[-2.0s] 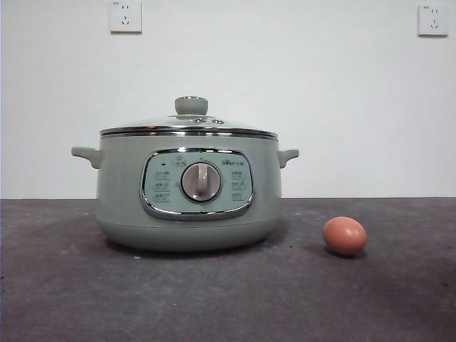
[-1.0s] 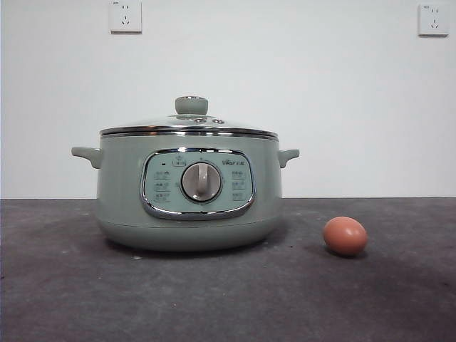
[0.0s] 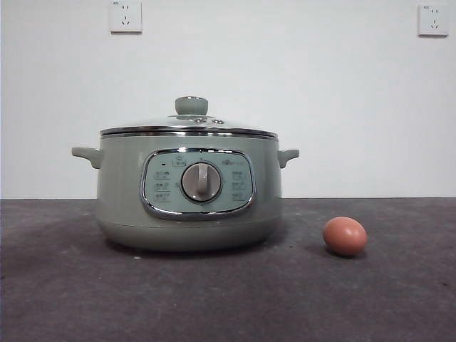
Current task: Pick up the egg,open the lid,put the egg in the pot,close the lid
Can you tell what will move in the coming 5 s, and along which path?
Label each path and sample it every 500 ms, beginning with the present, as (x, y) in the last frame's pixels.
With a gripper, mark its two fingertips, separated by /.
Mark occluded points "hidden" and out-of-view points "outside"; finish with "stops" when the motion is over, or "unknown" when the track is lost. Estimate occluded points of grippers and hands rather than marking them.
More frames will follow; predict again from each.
glass pot lid with green knob: (189, 121) (189, 121) (189, 121) (189, 121) (189, 121) (189, 121) (189, 121) (189, 121) (189, 121) (172, 90) (125, 6)
left gripper: outside outside outside outside outside outside (171, 110)/(213, 99) (178, 111)/(208, 105) (181, 112)/(206, 107) (182, 110)/(205, 106) outside

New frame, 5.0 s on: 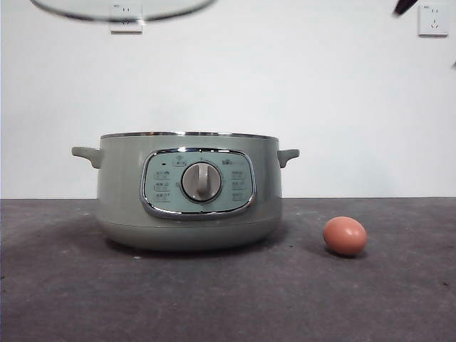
brown egg: (345, 236) (345, 236) (345, 236) (349, 236) (355, 155) (261, 65) (202, 113) hidden hidden hidden hidden
right gripper: (395, 16)/(453, 67) (314, 165)/(377, 182) (313, 224)/(368, 232) (326, 240)/(368, 236) (332, 157)/(375, 154) (242, 64)/(276, 70) (184, 131)/(217, 134) (184, 178)/(219, 181) (181, 114)/(219, 120) outside outside

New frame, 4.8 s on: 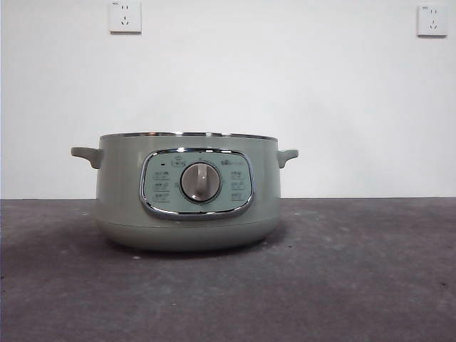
glass pot lid with green knob: hidden (100, 5) (167, 63) (181, 103) (186, 118) (189, 119) (191, 121) stops
left gripper: outside outside (161, 41)/(189, 37) (174, 90)/(199, 86) (180, 108)/(204, 104) (182, 109)/(206, 105) (183, 111)/(207, 107) (180, 114)/(206, 109) (167, 82)/(194, 73) outside outside

